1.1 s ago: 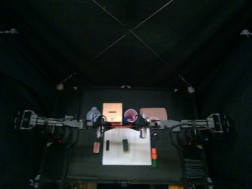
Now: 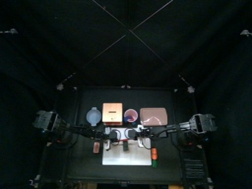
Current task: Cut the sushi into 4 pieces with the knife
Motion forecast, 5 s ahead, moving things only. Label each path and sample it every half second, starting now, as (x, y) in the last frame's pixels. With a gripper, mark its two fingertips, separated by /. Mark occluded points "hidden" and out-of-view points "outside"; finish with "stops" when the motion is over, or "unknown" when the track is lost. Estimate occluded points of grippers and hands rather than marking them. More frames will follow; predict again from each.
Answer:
red knife: (125, 140) (125, 141) (125, 140) (125, 139) (126, 139) (127, 140) (127, 143) (127, 146) (128, 144) (128, 143) (128, 146)
sushi piece with green centre: (125, 141) (125, 141) (125, 138) (124, 135) stops
sushi piece with red centre: (126, 144) (126, 144) (126, 145) (126, 145) (126, 145) (126, 145) (126, 145) (126, 145) (126, 142) (126, 139) (126, 138)
left gripper: (119, 142)/(119, 140) (119, 143)/(119, 141) (120, 141)/(120, 139) (120, 140)/(120, 138) (119, 140)/(119, 139) (119, 142)/(119, 140) (119, 145)/(119, 143) (120, 147)/(120, 145) (120, 145)/(120, 144) (120, 144)/(120, 142) (119, 147)/(119, 145)
right gripper: (128, 138)/(128, 140) (128, 140)/(128, 142) (129, 138)/(129, 140) (129, 137)/(129, 139) (131, 137)/(131, 139) (132, 139)/(132, 141) (132, 142)/(132, 144) (133, 144)/(133, 146) (133, 142)/(133, 144) (133, 141)/(133, 143) (134, 144)/(134, 146)

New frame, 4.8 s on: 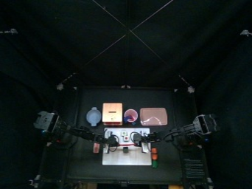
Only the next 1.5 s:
red knife: (128, 145) (128, 147) (128, 149) (128, 150)
left gripper: (119, 146)/(119, 144) (120, 148)/(120, 146) (120, 150)/(120, 148) (120, 151)/(120, 150)

